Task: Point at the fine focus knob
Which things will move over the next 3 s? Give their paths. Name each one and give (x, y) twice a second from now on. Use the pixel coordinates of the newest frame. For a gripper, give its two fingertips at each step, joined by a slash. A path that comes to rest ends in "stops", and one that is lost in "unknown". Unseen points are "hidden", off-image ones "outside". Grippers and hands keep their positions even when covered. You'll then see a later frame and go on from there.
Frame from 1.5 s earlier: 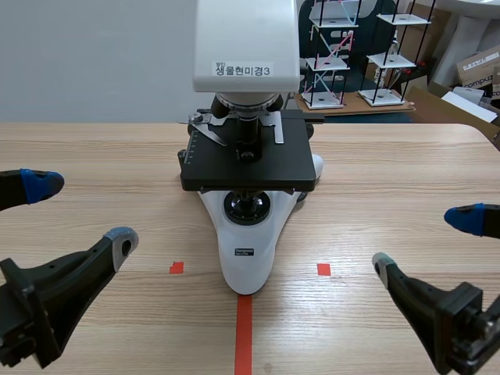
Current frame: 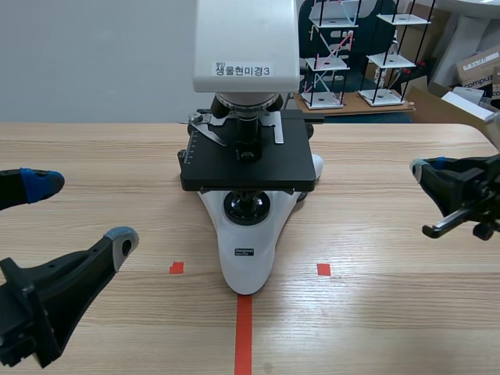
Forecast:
robot's right gripper: (427, 167)/(428, 166) (391, 132)/(391, 132) (367, 135)/(368, 135) stops

